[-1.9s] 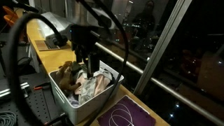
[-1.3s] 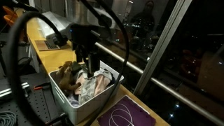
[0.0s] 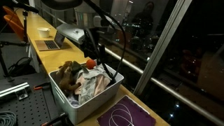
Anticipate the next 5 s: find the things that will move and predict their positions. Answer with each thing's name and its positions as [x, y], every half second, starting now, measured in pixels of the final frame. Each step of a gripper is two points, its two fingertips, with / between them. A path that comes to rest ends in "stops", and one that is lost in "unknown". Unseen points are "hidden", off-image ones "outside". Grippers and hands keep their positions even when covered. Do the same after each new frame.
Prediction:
pale pink and grey garment: [94, 83] [94, 83] [93, 83] [91, 84] [89, 85] [89, 81] [89, 61] [82, 40] [72, 37] [64, 41] [59, 66]
red plush with green leaves: [85, 66] [85, 66] [85, 66] [85, 66] [84, 67] [84, 67] [85, 68] [87, 70] stops
gripper: [99, 65]/[87, 58] [100, 68]/[90, 61] [105, 76]/[96, 69] [102, 91]/[94, 83] [97, 88]/[94, 84] [99, 82]/[97, 80] [101, 54]/[98, 52] [88, 20]/[85, 19] [73, 6]/[70, 5] [72, 13]/[65, 12] [87, 23]/[74, 20]

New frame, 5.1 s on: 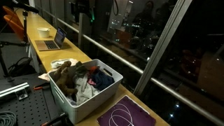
navy garment: [102, 79] [102, 79] [102, 79] [102, 81] [101, 82] [101, 82] [101, 81] [101, 78] [97, 68] [89, 35] [73, 21]
pink cloth: [91, 80] [91, 80] [91, 80] [91, 82] hidden hidden [90, 82] [90, 76] hidden [92, 75] [91, 82]
gripper: [91, 26]/[78, 23] [107, 54]/[95, 51] [106, 74]/[95, 71] [103, 87]/[93, 83] [99, 92]/[89, 88] [97, 91]/[92, 89] [97, 88]/[95, 87] [98, 79]/[96, 78] [100, 54]/[98, 53] [93, 15]/[91, 15] outside

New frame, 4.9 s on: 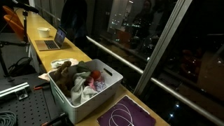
navy garment: [75, 18] [66, 38] [64, 60] [64, 63] stops
brown plush animal: [64, 78] [64, 78] [64, 78] [64, 78] [64, 78] [64, 78] [64, 79] [67, 77] [74, 60] [71, 34] [57, 36]
pink cloth: [91, 82] [91, 82] [91, 82] [91, 82] [91, 82] [91, 82] [91, 82] [91, 82] [89, 82] [86, 83] [86, 83]
gripper: outside [72, 18]/[69, 17] [79, 31]/[70, 29] [88, 54]/[76, 50] [77, 67]/[65, 61] [74, 68]/[63, 63] [72, 69]/[65, 65] [72, 67]/[70, 65] [84, 47]/[82, 46] [73, 21]/[70, 21] [56, 24]/[54, 24]

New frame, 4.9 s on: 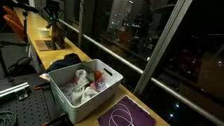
brown plush animal: [57, 35] [60, 43] [58, 55] [56, 57] stops
red plush with green leaves: [92, 72] [92, 72] [92, 72] [92, 72] [92, 72] [92, 73] [93, 74] [93, 74] [93, 75] [94, 76] [96, 72]
gripper: [57, 23]/[55, 23] [61, 33]/[58, 32] [85, 44]/[77, 40] [96, 61]/[85, 54] [98, 73]/[86, 67] [93, 79]/[81, 75] [91, 85]/[79, 81] [93, 87]/[81, 84] [92, 90]/[81, 88] [91, 90]/[84, 88] [91, 82]/[89, 82]

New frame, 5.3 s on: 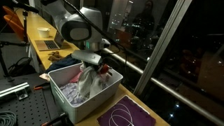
light grey cloth: [90, 82] [91, 56] [82, 29] [75, 24] [69, 33] [69, 48] [71, 59] [71, 59] [71, 59] hidden hidden
red plush with green leaves: [98, 68] [99, 41] [87, 15] [78, 10] [73, 22] [75, 41] [81, 57] [82, 57] [82, 57] hidden hidden
pink cloth: [87, 78] [89, 67] [81, 47] [70, 40] [66, 47] [63, 56] stops
gripper: [95, 74]/[93, 73] [97, 44]/[94, 44] [87, 18]/[84, 18] [79, 11]/[77, 12] [71, 23]/[69, 23] [75, 40]/[70, 39] [88, 42]/[77, 39] [102, 62]/[90, 59] [101, 84]/[88, 81] [96, 88]/[84, 86] [94, 91]/[83, 88]

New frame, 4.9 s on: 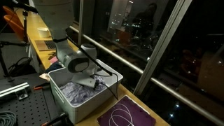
lavender patterned cloth: [83, 90] [83, 90] [84, 89] [95, 76] [94, 50] [77, 28] [60, 21] [63, 30] [63, 53] [65, 52] [65, 52]
gripper: [94, 90]/[83, 87] [93, 92]/[86, 90] [95, 87]/[94, 86] [105, 63]/[105, 63] [101, 31]/[101, 31] [82, 9]/[82, 9] [68, 1]/[68, 1] [68, 9]/[66, 9] [75, 9]/[68, 11] [87, 12]/[76, 14] [85, 11]/[74, 14]

